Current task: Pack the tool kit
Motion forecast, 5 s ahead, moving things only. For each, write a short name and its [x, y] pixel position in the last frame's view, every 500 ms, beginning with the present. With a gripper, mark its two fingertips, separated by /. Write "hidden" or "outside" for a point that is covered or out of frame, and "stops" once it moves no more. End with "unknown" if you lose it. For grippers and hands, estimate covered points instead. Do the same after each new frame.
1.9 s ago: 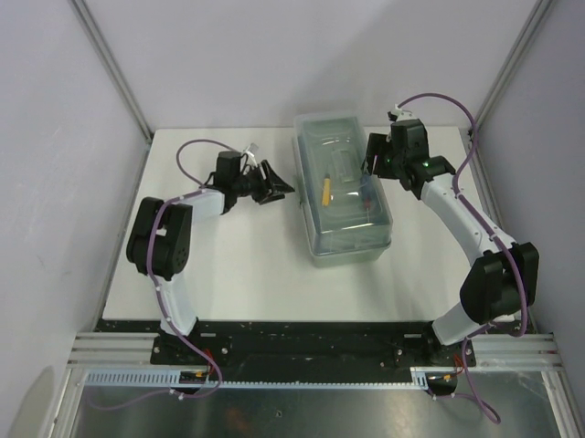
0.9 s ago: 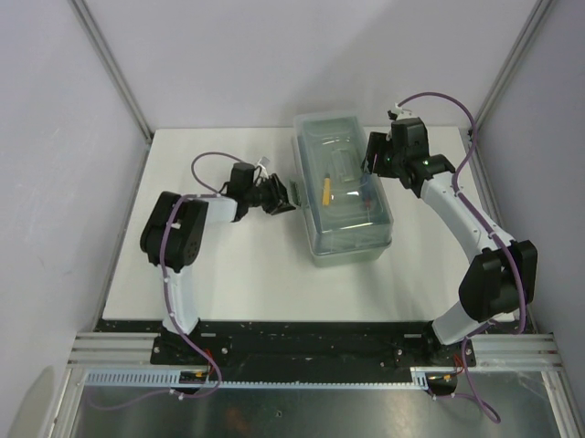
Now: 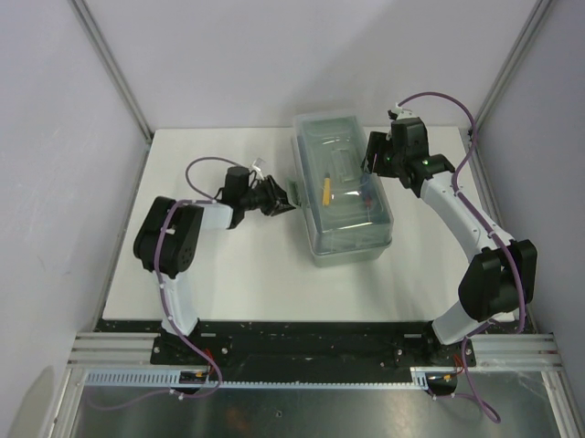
robot's left gripper: [297, 205]/[300, 202] [293, 214]/[296, 201] [295, 190]/[295, 180] [299, 201]/[301, 193] [299, 200]/[302, 192] [298, 203]/[302, 193] [294, 201]/[297, 189] [276, 205]/[280, 192] [277, 190]/[279, 182] [281, 195]/[287, 187] [264, 190]/[266, 188]
robot's right gripper: [362, 165]/[382, 167] [363, 165]/[382, 167] [363, 165]/[382, 167] [363, 164]/[382, 166] [363, 164]/[382, 166] [362, 164]/[382, 165] [363, 164]/[382, 165] [361, 161]/[390, 159] [334, 137]/[357, 132] [309, 157]/[324, 151] [283, 175]/[289, 170]

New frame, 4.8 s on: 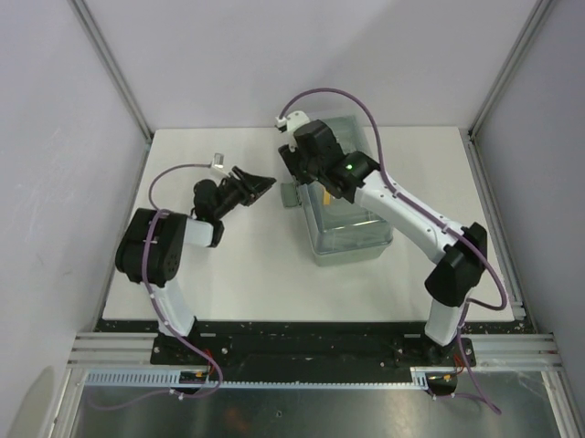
robot's left gripper: [270, 184]/[274, 179] [273, 199]/[276, 194] [287, 196]/[293, 188] [291, 198]/[293, 193] [290, 199]/[292, 195] [290, 199]/[294, 193] [295, 192]/[298, 188] [297, 198]/[301, 193] stops
robot's right gripper: [293, 171]/[304, 164] [276, 184]/[281, 179] [279, 186]/[287, 180] [280, 187]/[283, 185] [287, 196]/[287, 196] [298, 189]/[298, 189] [304, 185]/[304, 185] [304, 185]/[304, 185] [306, 169]/[308, 168] [359, 138]/[382, 138] [372, 157]/[387, 159]

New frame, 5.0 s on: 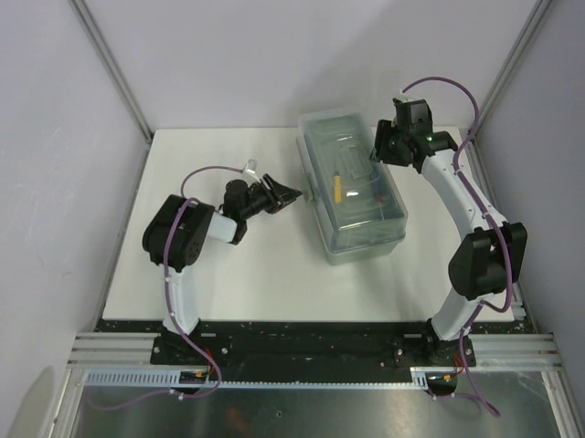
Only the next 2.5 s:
robot's left gripper: [296, 197]/[301, 192] [299, 195]/[301, 193] [303, 195]/[306, 192] [295, 200]/[303, 195] [255, 182]/[279, 179] [221, 190]/[249, 191]
robot's right gripper: [372, 157]/[387, 159] [372, 158]/[384, 159] [371, 158]/[382, 159] [369, 156]/[385, 158] [389, 150]/[421, 155] [449, 174]/[487, 187]

